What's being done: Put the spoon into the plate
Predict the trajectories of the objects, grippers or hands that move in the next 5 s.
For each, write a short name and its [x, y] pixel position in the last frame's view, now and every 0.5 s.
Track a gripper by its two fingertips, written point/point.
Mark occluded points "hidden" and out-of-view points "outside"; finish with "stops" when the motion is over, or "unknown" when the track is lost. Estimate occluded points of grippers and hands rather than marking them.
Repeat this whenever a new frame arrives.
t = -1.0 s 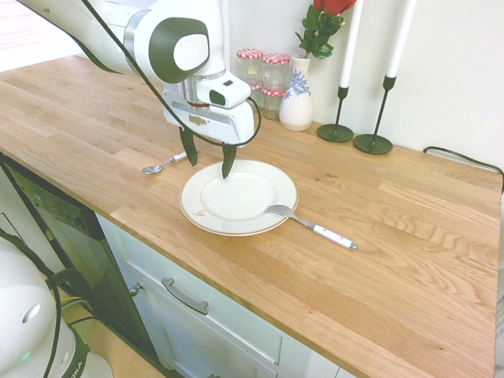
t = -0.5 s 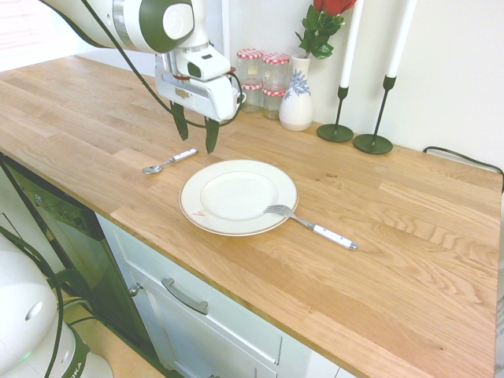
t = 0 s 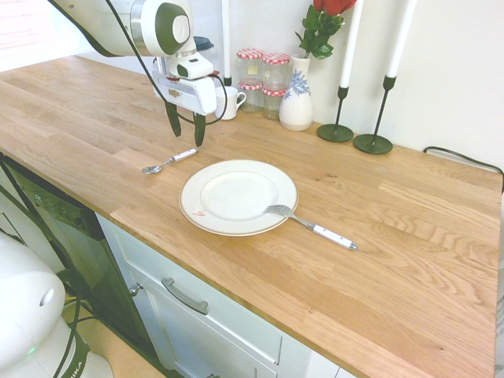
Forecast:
spoon with white handle: [170, 161] [170, 161] [170, 161] [169, 160] [165, 158] [167, 156] [192, 136] [216, 163] [237, 192] [239, 198] [239, 199]
gripper: [198, 142]/[179, 133] [192, 149]/[174, 139] [191, 157]/[175, 147] [186, 155]/[177, 149] [182, 152]/[180, 150] [183, 148]/[182, 147] [212, 124]/[211, 124] [238, 154]/[237, 153] [258, 182]/[256, 181] [259, 189]/[258, 188] [262, 188]/[256, 184]

